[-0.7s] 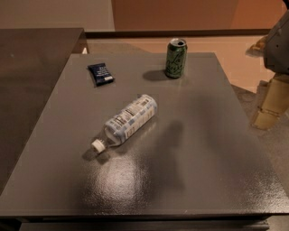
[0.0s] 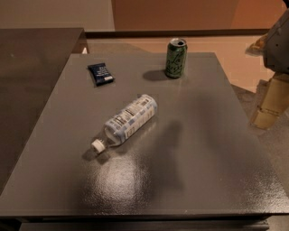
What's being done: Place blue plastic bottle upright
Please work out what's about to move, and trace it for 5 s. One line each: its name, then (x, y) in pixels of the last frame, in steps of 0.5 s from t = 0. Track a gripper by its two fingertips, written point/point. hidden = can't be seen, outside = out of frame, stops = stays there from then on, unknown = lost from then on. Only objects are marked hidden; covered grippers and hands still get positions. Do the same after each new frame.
clear plastic bottle with blue label: (127, 123) (127, 123) (127, 123) (127, 123) (127, 123) (127, 123) (127, 123) (127, 123) (127, 122) (127, 118) (129, 102)
robot gripper: (255, 131)/(247, 53) (229, 127)/(215, 50) (203, 123)/(184, 48) (184, 127)/(155, 59) (166, 131)/(126, 70) (152, 137)/(103, 83) (149, 142)/(100, 95) (145, 145)/(102, 107) (136, 141)/(107, 114) (130, 134)/(110, 113) (128, 117)/(112, 95)

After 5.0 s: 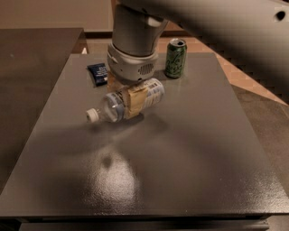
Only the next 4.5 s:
clear plastic bottle with blue label: (129, 102) (132, 85) (135, 76) (140, 71) (144, 74) (147, 81) (147, 89) (148, 94) (148, 96) (147, 98)
robot gripper: (128, 117)/(112, 95) (128, 99)/(119, 75) (126, 86)/(123, 61) (132, 80)/(132, 58) (137, 82)/(139, 61) (142, 89)/(145, 69) (143, 97)/(146, 78) (143, 103)/(146, 84) (144, 106)/(147, 87) (144, 108)/(147, 89)

